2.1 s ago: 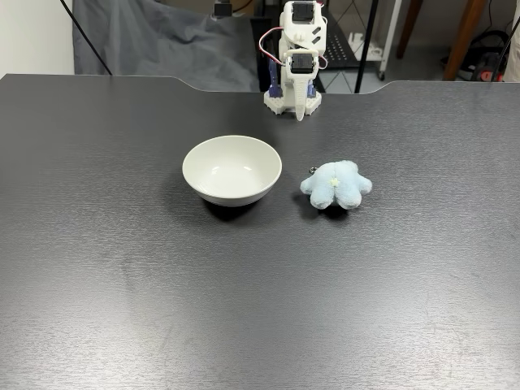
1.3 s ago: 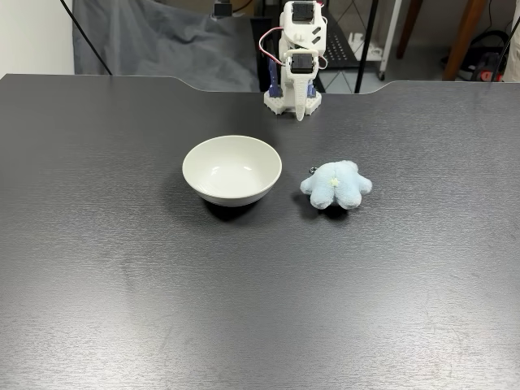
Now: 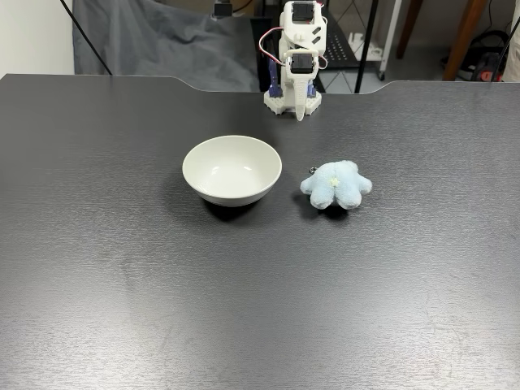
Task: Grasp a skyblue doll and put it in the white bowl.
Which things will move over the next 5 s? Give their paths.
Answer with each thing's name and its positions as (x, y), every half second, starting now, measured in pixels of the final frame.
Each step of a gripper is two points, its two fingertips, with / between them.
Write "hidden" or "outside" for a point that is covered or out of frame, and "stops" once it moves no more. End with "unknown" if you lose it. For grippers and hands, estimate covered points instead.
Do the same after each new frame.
gripper: (299, 122)/(299, 122) (299, 122)/(299, 122) (302, 94)/(302, 94) outside outside (346, 88)/(346, 88) (342, 116)/(342, 116) (360, 115)/(368, 117) (349, 121)/(389, 135) (322, 130)/(362, 147) (321, 132)/(363, 149)

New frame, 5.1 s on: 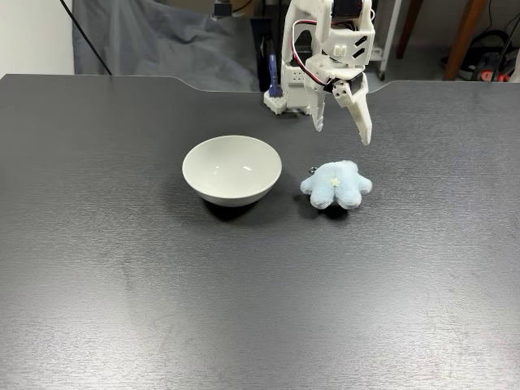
sky-blue plush doll: (336, 184) (336, 184) (335, 185) (334, 185) (343, 169) (351, 153) (336, 139) (239, 134) (221, 130) stops
gripper: (321, 132)/(363, 149) (319, 142)/(366, 165) (318, 167)/(368, 194) (315, 173)/(362, 203) (317, 185)/(348, 204) (323, 177)/(340, 185) (336, 158)/(357, 162) (226, 147)/(234, 154) (219, 144)/(225, 152) (219, 144)/(225, 152) (217, 142)/(223, 157)

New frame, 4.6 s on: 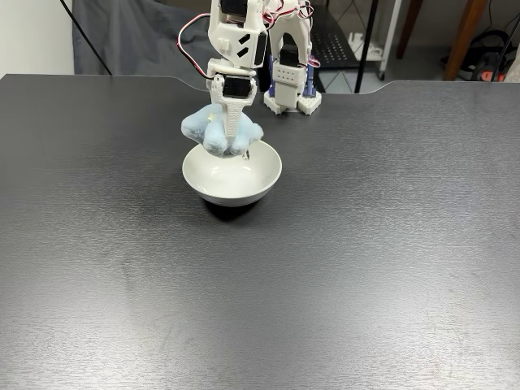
sky-blue plush doll: (222, 130) (219, 126) (218, 93) (219, 93) (250, 138) (248, 167) (246, 171) stops
gripper: (219, 145)/(225, 152) (217, 138)/(221, 151) (216, 111)/(213, 114) (217, 111)/(213, 113) (228, 103)/(224, 118) (227, 95)/(222, 104) outside outside outside (310, 58)/(310, 58) (300, 114)/(300, 114)

